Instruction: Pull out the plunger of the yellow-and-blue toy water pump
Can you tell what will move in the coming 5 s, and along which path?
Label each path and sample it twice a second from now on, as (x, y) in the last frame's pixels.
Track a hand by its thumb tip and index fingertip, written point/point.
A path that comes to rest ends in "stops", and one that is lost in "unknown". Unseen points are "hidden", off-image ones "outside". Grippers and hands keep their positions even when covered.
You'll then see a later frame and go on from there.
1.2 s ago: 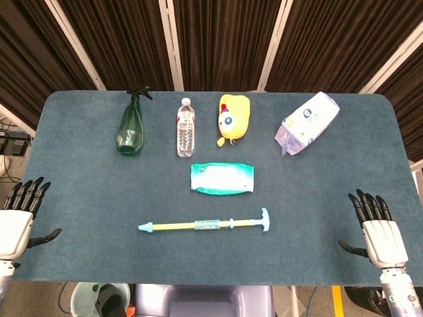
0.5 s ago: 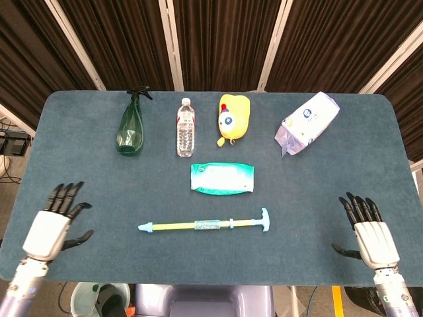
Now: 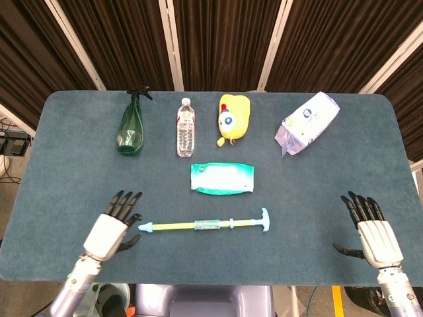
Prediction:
yellow-and-blue toy water pump: (206, 225) (206, 225) (206, 225) (204, 223) (203, 220) (200, 215) (199, 215) (202, 216) (205, 219) (208, 221) (209, 222)
left robot hand: (140, 236)/(141, 218) (163, 234)/(168, 216) (171, 236)/(174, 217) (164, 228)/(166, 211) (164, 228)/(165, 211) (162, 228)/(162, 211) (160, 226)/(161, 210) (163, 228)/(164, 211) (165, 230)/(167, 213) (168, 231)/(170, 215) (169, 231)/(171, 215)
right robot hand: (333, 244)/(342, 196) (339, 242)/(350, 193) (342, 241)/(354, 193) (343, 240)/(356, 192) (342, 241)/(354, 193) (329, 246)/(337, 206) (293, 252)/(296, 235) (269, 240)/(271, 223) (256, 232)/(257, 213) (250, 226)/(249, 209) (252, 224)/(252, 209)

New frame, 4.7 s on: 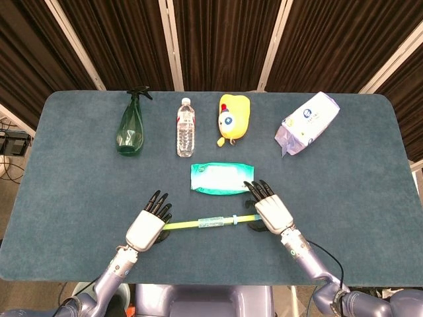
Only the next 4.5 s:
yellow-and-blue toy water pump: (209, 222) (209, 222) (209, 222) (209, 219) (212, 215) (215, 211) (221, 212) (225, 211) (227, 210) (222, 209)
left robot hand: (169, 231)/(171, 215) (168, 231)/(171, 215) (167, 231)/(169, 215) (165, 229)/(167, 213) (163, 227)/(163, 211) (154, 228)/(154, 213) (150, 231)/(150, 216) (151, 233)/(149, 218) (153, 234)/(160, 204) (149, 232)/(156, 195)
right robot hand: (249, 224)/(247, 207) (254, 223)/(255, 210) (259, 222)/(261, 211) (266, 217)/(267, 207) (275, 212)/(277, 201) (290, 202)/(292, 191) (302, 198)/(305, 187) (309, 194)/(310, 184) (310, 196)/(311, 185) (310, 216)/(305, 181)

